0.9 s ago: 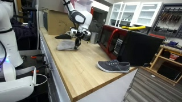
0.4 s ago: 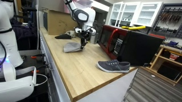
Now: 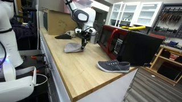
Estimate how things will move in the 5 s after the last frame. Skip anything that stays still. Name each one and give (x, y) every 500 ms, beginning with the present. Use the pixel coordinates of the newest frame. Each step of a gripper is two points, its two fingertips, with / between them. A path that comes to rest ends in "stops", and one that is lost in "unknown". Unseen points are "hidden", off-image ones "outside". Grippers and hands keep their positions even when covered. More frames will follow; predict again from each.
grey cloth: (73, 48) (72, 48) (72, 48) (71, 46) (70, 45) (70, 43) (71, 43) (73, 43) stops
gripper: (82, 49)/(82, 49) (81, 49)/(81, 49) (80, 49)/(80, 49) (77, 50)/(77, 50) (74, 45)/(74, 45) (73, 41)/(74, 41) (78, 40)/(78, 40) (79, 41)/(79, 41) (79, 41)/(79, 41) (80, 42)/(80, 42) (79, 45)/(80, 45)

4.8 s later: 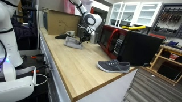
gripper: (80, 45)/(80, 45) (80, 45)/(82, 45) (84, 37)/(87, 35) (77, 33)/(79, 30) (70, 39)/(71, 37) (75, 42)/(72, 40) (79, 44)/(75, 42) (81, 45)/(77, 43) (82, 44)/(79, 41) (81, 39)/(78, 35) (73, 35)/(72, 31)

